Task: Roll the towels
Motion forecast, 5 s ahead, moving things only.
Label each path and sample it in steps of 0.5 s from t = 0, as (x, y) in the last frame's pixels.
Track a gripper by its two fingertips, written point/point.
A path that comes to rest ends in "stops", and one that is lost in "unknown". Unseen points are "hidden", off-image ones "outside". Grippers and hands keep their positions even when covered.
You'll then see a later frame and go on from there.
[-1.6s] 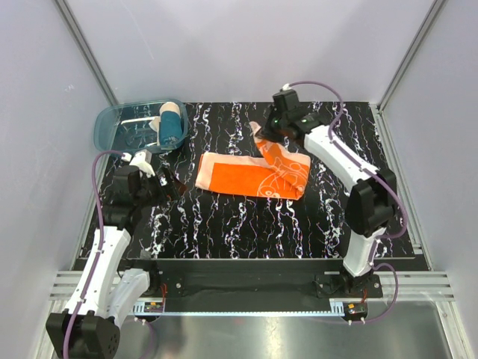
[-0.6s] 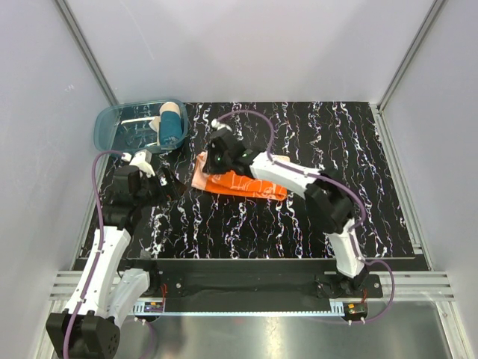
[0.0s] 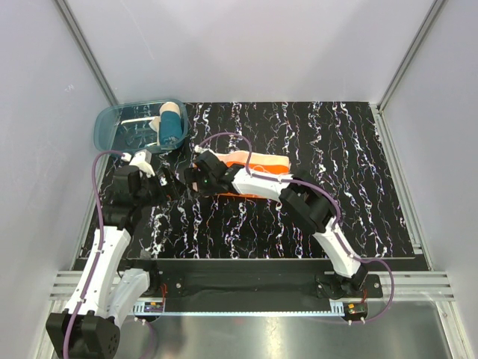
robot's left gripper: (164, 192)/(185, 187) (162, 193)/(184, 187) (188, 192)/(208, 187) (195, 184)/(208, 180) (206, 170)/(206, 170) (201, 157)/(206, 156) (194, 169)/(203, 167) (189, 176)/(199, 173) (186, 186)/(195, 182) stops
robot's right gripper: (187, 196)/(206, 193) (216, 171)/(238, 171) (265, 192)/(278, 194) (271, 201)/(281, 203) (274, 206)/(280, 208) (274, 213)/(279, 214) (276, 206)/(279, 207) (272, 190)/(272, 190) (281, 201)/(281, 201) (270, 172)/(270, 172) (274, 193)/(274, 193)

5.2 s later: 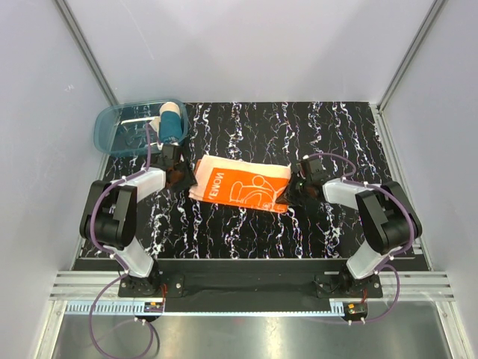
orange and peach towel: (240, 184) (240, 185) (240, 186) (240, 186) (240, 186) (239, 187) (230, 191) (228, 193) (228, 194) (231, 198) (232, 200)
robot's left gripper: (185, 187)/(195, 183) (167, 176)/(187, 170) (236, 171)/(260, 181) (284, 191)/(300, 203) (282, 203)/(292, 212) (279, 210)/(282, 212) (259, 224)/(261, 225) (257, 227)/(259, 228) (257, 226)/(259, 227) (257, 231)/(259, 232) (264, 226)/(265, 226)
robot's right gripper: (278, 201)/(278, 201) (284, 186)/(300, 194) (314, 175)/(334, 187) (329, 182)/(349, 197) (328, 186)/(348, 200) (327, 186)/(347, 201) (303, 190)/(318, 201) (269, 200)/(282, 207) (274, 203)/(274, 203) (289, 194)/(306, 202) (298, 177)/(313, 184)

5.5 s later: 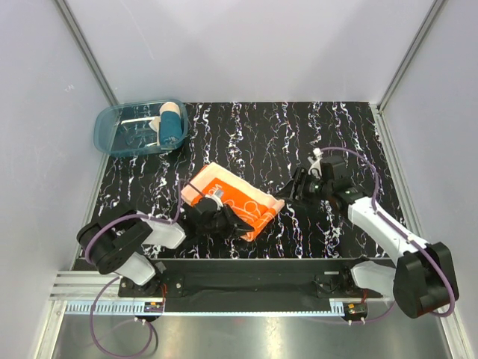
orange and peach towel: (232, 201) (227, 201) (226, 201) (224, 200) (222, 198) (221, 198) (221, 198) (220, 199) (228, 205) (234, 209) (234, 211)
robot's left gripper: (253, 229)/(253, 229) (246, 230)/(247, 229) (246, 229)/(246, 227) (243, 226)/(249, 218) (242, 206)/(257, 208) (246, 215)/(259, 223) (238, 224)/(251, 232) (240, 226)/(246, 229) (247, 231)/(250, 233) (257, 237)/(260, 238) (263, 235)/(264, 233)
robot's right gripper: (276, 196)/(285, 200) (266, 203)/(269, 206) (260, 208)/(263, 210) (257, 206)/(259, 208) (254, 204)/(256, 206) (254, 204)/(256, 206) (253, 204)/(255, 206) (253, 204)/(255, 205) (257, 190)/(270, 197) (287, 188)/(306, 196) (280, 216)/(296, 225)

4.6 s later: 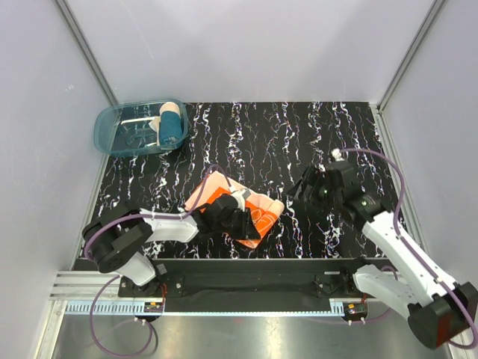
robot's left gripper: (258, 237)/(260, 237) (263, 234)/(265, 233) (263, 234)/(264, 233) (257, 238)/(262, 236) (248, 229)/(270, 234) (244, 227)/(267, 241) (255, 235)/(268, 245) (255, 238)/(263, 245) (258, 241)/(258, 241) (256, 239)/(256, 239) (253, 234)/(253, 234)
robot's right gripper: (288, 193)/(307, 202) (278, 217)/(293, 226) (266, 217)/(276, 223) (263, 220)/(266, 221) (262, 223)/(265, 223) (263, 224)/(266, 225) (263, 224)/(266, 225) (264, 225)/(267, 226) (265, 226)/(267, 226) (274, 203)/(295, 208) (274, 201)/(293, 208)

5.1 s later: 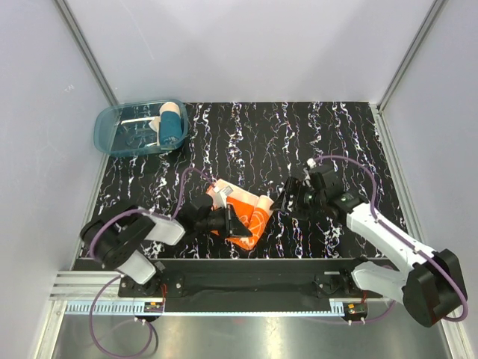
robot's left gripper: (252, 234)/(252, 234) (250, 230)/(250, 230) (248, 229)/(248, 229) (243, 228)/(247, 226) (237, 220)/(246, 222) (248, 227)/(260, 236) (248, 231)/(261, 242) (248, 233)/(255, 239) (250, 234)/(254, 237) (246, 233)/(250, 235) (245, 232)/(248, 233)
robot's right gripper: (271, 208)/(288, 215) (255, 221)/(269, 227) (253, 220)/(265, 225) (255, 221)/(259, 223) (256, 223)/(260, 225) (256, 225)/(260, 226) (256, 225)/(260, 226) (257, 226)/(260, 226) (259, 224)/(278, 228) (288, 199)/(310, 207) (279, 200)/(299, 207)

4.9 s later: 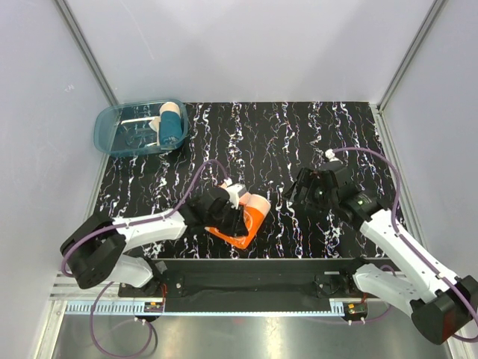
robot's left gripper: (244, 232)/(248, 233) (244, 230)/(246, 230) (243, 229)/(245, 229) (242, 229)/(244, 228) (243, 230)/(245, 229) (239, 228)/(243, 227) (231, 220)/(243, 222) (236, 220)/(252, 232) (244, 230)/(258, 243) (243, 233)/(255, 241) (244, 236)/(252, 241)
robot's right gripper: (285, 196)/(305, 204) (271, 207)/(288, 213) (258, 209)/(275, 214) (249, 216)/(265, 221) (246, 217)/(258, 220) (248, 218)/(254, 220) (250, 220)/(256, 222) (251, 222)/(257, 224) (252, 224)/(258, 225) (253, 224)/(259, 226) (252, 225)/(266, 227)

